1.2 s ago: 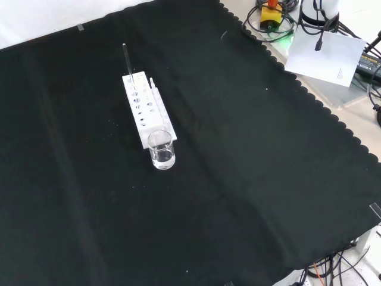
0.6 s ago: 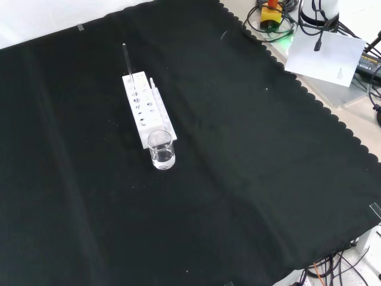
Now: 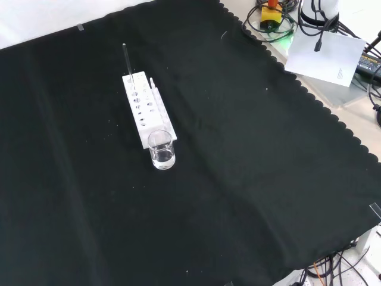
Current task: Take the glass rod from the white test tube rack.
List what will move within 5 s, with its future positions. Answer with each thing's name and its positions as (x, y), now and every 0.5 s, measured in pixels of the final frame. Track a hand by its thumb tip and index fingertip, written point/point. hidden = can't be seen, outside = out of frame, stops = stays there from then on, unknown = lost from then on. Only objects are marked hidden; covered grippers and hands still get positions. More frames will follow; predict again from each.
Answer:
glass rod: (130, 73) (130, 73) (130, 73) (130, 73) (130, 73) (130, 73) (130, 73) (130, 73) (131, 73) (131, 71) (131, 65)
white robot hand: outside (141, 0)/(178, 4) outside outside (88, 12)/(128, 20) (89, 16)/(128, 23) (91, 24)/(128, 30) (102, 35)/(138, 38) (109, 53)/(142, 54) (114, 58)/(142, 56) (118, 48)/(140, 45)

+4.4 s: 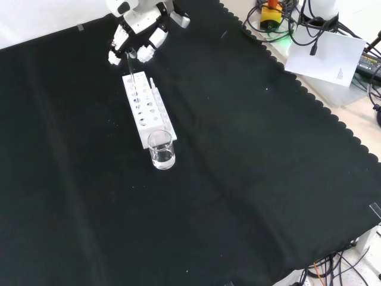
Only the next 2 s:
glass rod: (132, 73) (131, 66) (130, 60) (130, 53) (130, 39)
white robot hand: (114, 60)/(143, 58) (117, 50)/(140, 47) (120, 39)/(138, 37) (124, 29)/(135, 26) (129, 6)/(140, 5)

